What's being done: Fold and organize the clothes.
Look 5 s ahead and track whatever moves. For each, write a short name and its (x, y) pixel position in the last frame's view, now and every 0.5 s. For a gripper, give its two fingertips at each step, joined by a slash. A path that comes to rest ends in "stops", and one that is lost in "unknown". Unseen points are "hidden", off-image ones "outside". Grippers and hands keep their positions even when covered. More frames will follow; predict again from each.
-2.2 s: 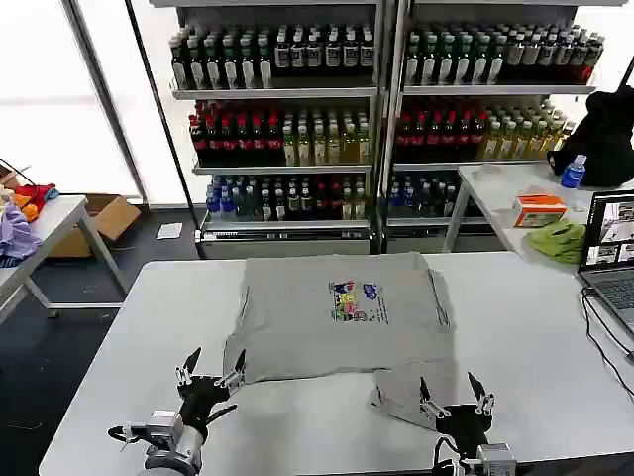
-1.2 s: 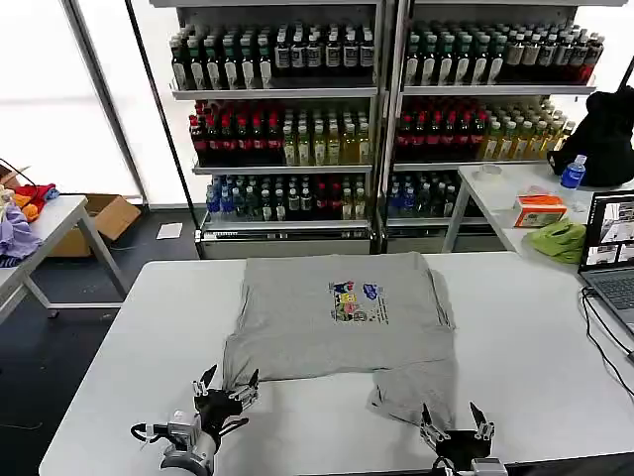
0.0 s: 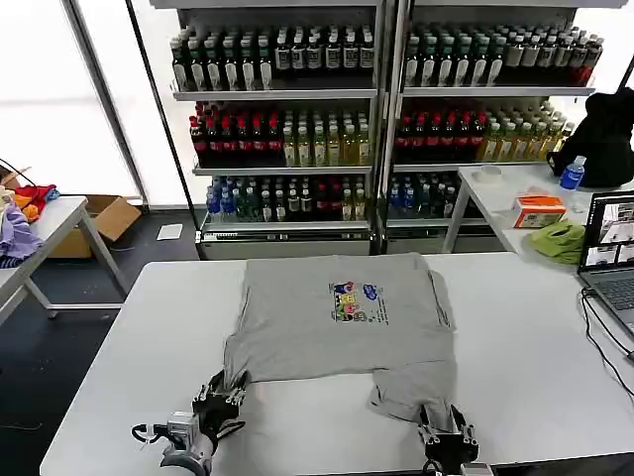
gray printed shirt: (347, 323) (345, 324) (342, 317) (340, 299) (339, 294) stops
robot's left gripper: (238, 378)/(238, 378) (239, 380)/(239, 380) (238, 355)/(238, 355) (234, 323)/(235, 323) (243, 300)/(243, 300) (248, 300)/(248, 300) (235, 287)/(265, 289) (230, 285)/(260, 287) (228, 294)/(259, 296) (227, 302)/(258, 303) (220, 306)/(252, 307)
robot's right gripper: (436, 413)/(436, 413) (430, 412)/(430, 412) (434, 369)/(434, 369) (430, 311)/(430, 311) (425, 267)/(425, 267) (418, 254)/(418, 254) (405, 262)/(434, 262) (402, 266)/(433, 269) (410, 263)/(441, 270) (408, 260)/(438, 267) (430, 292)/(463, 296)

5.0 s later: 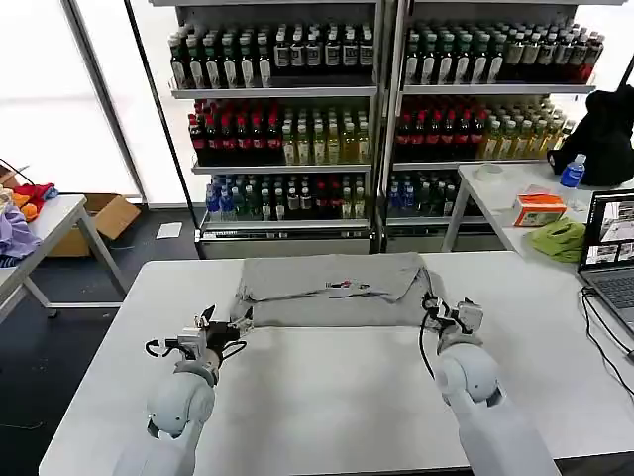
gray printed shirt: (337, 292) (337, 292) (337, 292) (337, 293) (337, 296) (337, 308) (338, 325) (339, 349) (338, 358) stops
robot's left gripper: (220, 306)/(252, 307) (220, 308)/(251, 309) (225, 312)/(256, 313) (243, 322)/(243, 322) (240, 326)/(240, 326) (226, 333)/(226, 333) (216, 364)/(216, 364) (211, 394)/(211, 394) (194, 391)/(234, 392) (194, 350)/(233, 351) (209, 306)/(242, 311)
robot's right gripper: (430, 292)/(463, 296) (431, 310)/(464, 311) (430, 311)/(462, 311) (440, 322)/(440, 322) (435, 335)/(435, 335) (440, 342)/(440, 342) (454, 353)/(454, 353) (462, 376)/(462, 376) (452, 372)/(493, 375) (463, 326)/(504, 331) (430, 263)/(464, 264)

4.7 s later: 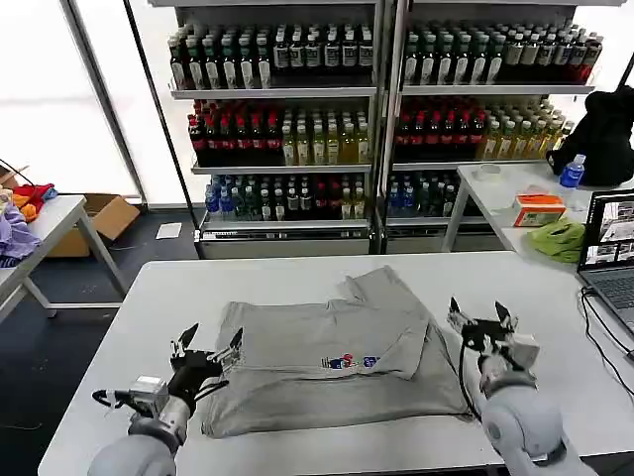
robot's left gripper: (205, 325)/(242, 329) (213, 297)/(245, 302) (217, 292)/(246, 294) (223, 298)/(251, 300) (224, 304)/(252, 306) (236, 310)/(242, 310) (238, 315)/(238, 315) (241, 315)/(241, 315) (236, 303)/(236, 303) (236, 305)/(236, 305) (232, 323)/(232, 323)
robot's right gripper: (453, 295)/(491, 297) (410, 247)/(441, 246) (389, 249)/(417, 247) (382, 260)/(408, 257) (376, 267)/(402, 264) (380, 273)/(391, 271) (388, 279)/(388, 279) (394, 279)/(394, 279) (401, 270)/(401, 270) (413, 271)/(413, 271) (430, 306)/(430, 306)

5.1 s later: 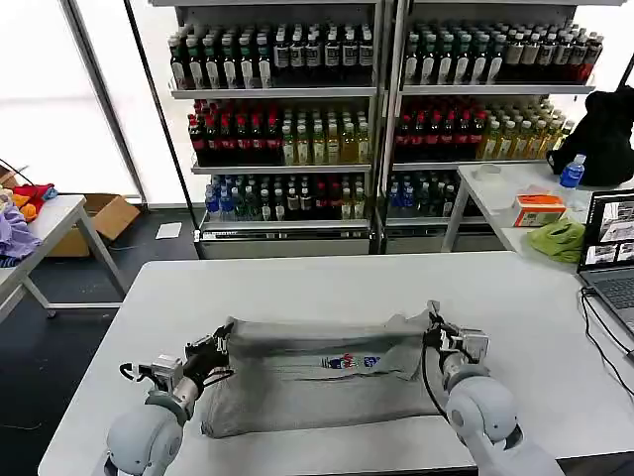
gray printed shirt: (335, 374) (337, 383) (337, 385) (340, 388) (340, 388) (340, 388) (340, 388) (327, 387) (296, 386) (163, 376) (172, 377)
robot's left gripper: (233, 325)/(233, 325) (238, 348)/(238, 348) (238, 358)/(238, 358) (222, 355)/(254, 362) (211, 343)/(245, 349) (210, 356)/(244, 357) (227, 365)/(239, 365) (237, 370)/(237, 370) (208, 366)/(208, 366) (56, 336)/(56, 336) (81, 327)/(81, 327)
robot's right gripper: (431, 311)/(431, 311) (436, 339)/(436, 339) (435, 347)/(435, 347) (440, 356)/(440, 356) (430, 342)/(466, 342) (450, 305)/(490, 306) (445, 301)/(485, 301) (447, 296)/(488, 295) (445, 289)/(485, 289) (434, 285)/(474, 284) (437, 286)/(477, 285)

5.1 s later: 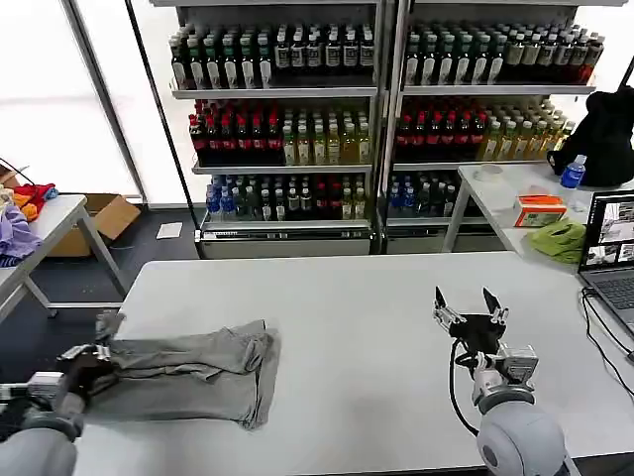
gray printed shirt: (173, 378) (203, 377) (203, 377) (204, 377) (204, 377) (204, 377) (204, 377) (204, 377) (204, 377) (190, 373) (175, 370)
robot's left gripper: (106, 330)/(106, 330) (201, 340)/(201, 340) (238, 345)/(238, 345) (234, 342)/(266, 345) (253, 337)/(285, 336) (177, 326)/(211, 321) (138, 348)/(173, 341) (143, 358)/(178, 352) (166, 365)/(168, 364) stops
robot's right gripper: (438, 286)/(479, 286) (446, 294)/(487, 295) (440, 299)/(482, 300) (434, 303)/(475, 303) (423, 303)/(463, 302) (411, 301)/(450, 298) (407, 301)/(445, 298) (410, 302)/(448, 300) (410, 303)/(449, 300) (414, 303)/(452, 301) (406, 305)/(444, 302)

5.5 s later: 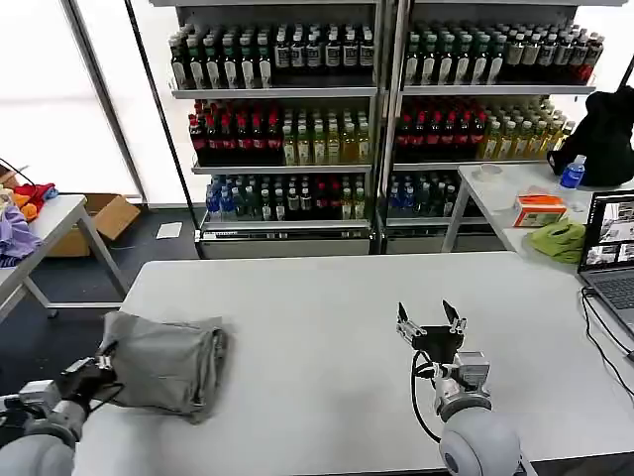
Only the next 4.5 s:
gray printed shirt: (160, 366) (150, 357) (140, 347) (197, 350) (247, 353) (265, 352) stops
robot's left gripper: (122, 344)/(122, 344) (57, 317)/(57, 317) (147, 318)/(147, 318) (266, 336)/(266, 336) (281, 330)/(313, 337) (291, 310)/(322, 314) (224, 300)/(257, 299) (177, 304)/(212, 299) (167, 307)/(202, 301) (160, 311)/(195, 303)
robot's right gripper: (401, 301)/(438, 299) (404, 302)/(441, 300) (412, 304)/(450, 302) (418, 307)/(457, 306) (413, 312)/(451, 311) (406, 315)/(443, 313) (365, 309)/(398, 309) (334, 316)/(366, 316) (322, 333)/(353, 332) (313, 335)/(339, 334)

